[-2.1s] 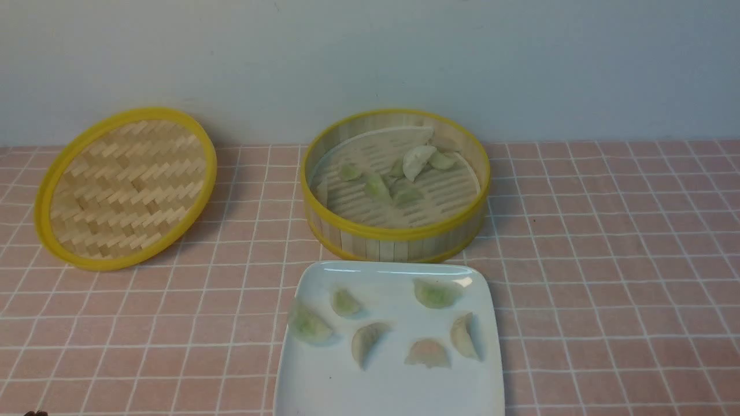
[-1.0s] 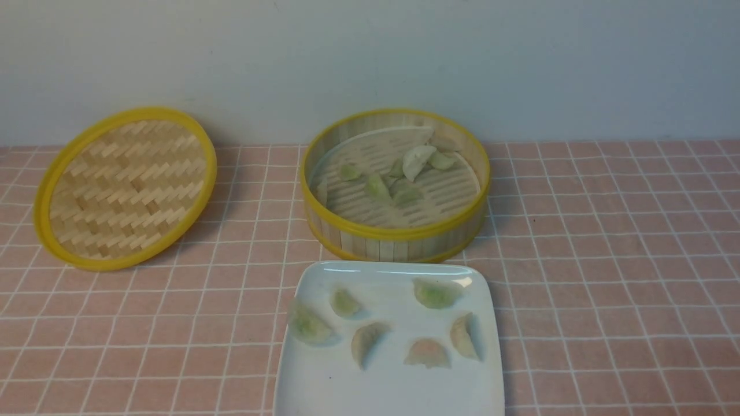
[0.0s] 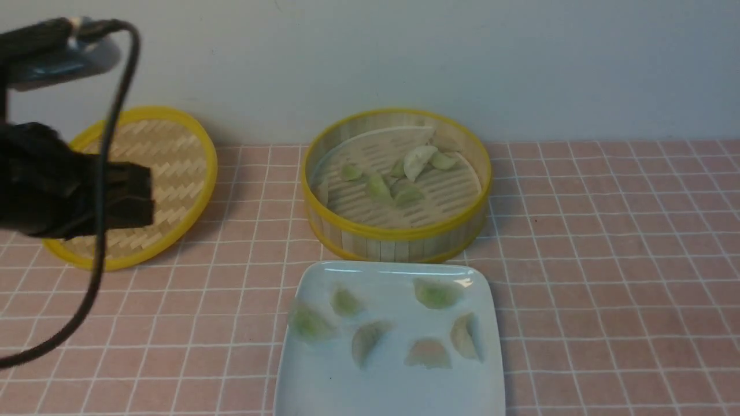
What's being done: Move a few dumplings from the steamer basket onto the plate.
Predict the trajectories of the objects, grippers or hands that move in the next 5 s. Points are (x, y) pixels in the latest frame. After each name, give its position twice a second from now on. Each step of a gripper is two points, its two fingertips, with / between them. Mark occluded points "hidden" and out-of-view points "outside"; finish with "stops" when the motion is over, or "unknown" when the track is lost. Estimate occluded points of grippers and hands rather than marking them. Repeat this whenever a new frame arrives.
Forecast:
pink dumpling: hidden hidden hidden hidden hidden hidden (348, 210) (348, 211) (348, 199) (336, 251) (327, 389)
robot's left gripper: (148, 215)/(148, 215) (314, 160)/(314, 160) (326, 169)/(338, 176) (319, 186)/(343, 198) (343, 186)/(347, 188) (368, 98)/(368, 98) (357, 171)/(369, 177) (336, 183)/(358, 192) (350, 205)/(363, 210) (333, 173)/(349, 177) (336, 377)/(351, 385)
robot's right gripper: outside (726, 274)/(726, 274) (715, 269)/(715, 269) (715, 267)/(715, 267) (715, 274)/(715, 274) (709, 273)/(709, 273) (708, 279)/(708, 279) (708, 276)/(708, 276) (705, 275)/(705, 275) (703, 277)/(703, 277) (672, 241)/(672, 241)

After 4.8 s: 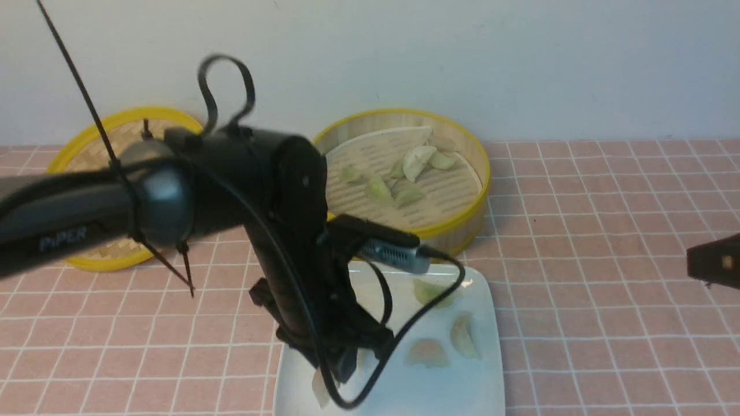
pink dumpling: (324, 384) (332, 398) stops
green dumpling: (407, 196) (407, 196) (407, 196) (406, 194) (404, 190) (418, 190) hidden hidden hidden (432, 372) (397, 401)
robot's left gripper: (330, 356)/(345, 363) (324, 380)/(360, 399) (296, 296)/(296, 296) (180, 262)/(180, 262) (170, 285)/(170, 285) (174, 286)/(174, 286) (164, 293)/(164, 293) (146, 289)/(146, 289) (144, 286)/(144, 286) (145, 283)/(145, 283) (161, 239)/(161, 239)
robot's right gripper: (698, 264)/(698, 264) (586, 196)/(590, 195) (418, 174)/(449, 163) (397, 198)/(427, 187) (414, 186)/(427, 181) (458, 159)/(458, 159) (410, 171)/(437, 160) (423, 188)/(436, 183) (445, 144)/(461, 138) (435, 374)/(450, 364) (464, 334)/(493, 314)

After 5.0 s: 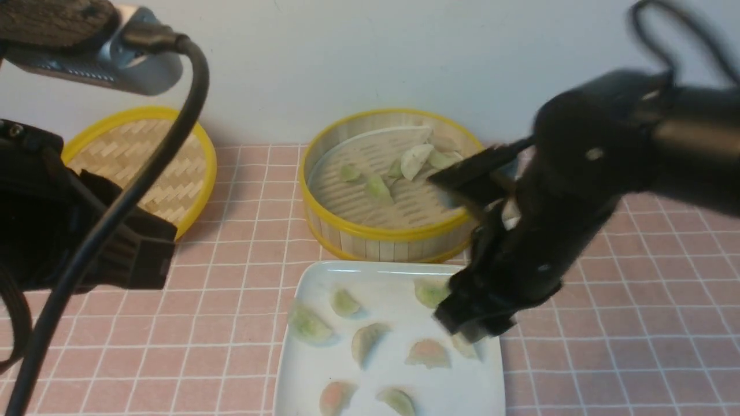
robot's left gripper: (161, 239)/(161, 239) (186, 180)/(186, 180) (167, 152)/(167, 152) (35, 263)/(35, 263) (33, 273)/(33, 273) (30, 399)/(30, 399) outside stops
robot's right gripper: (464, 334)/(493, 314) outside outside outside outside outside outside outside outside outside outside

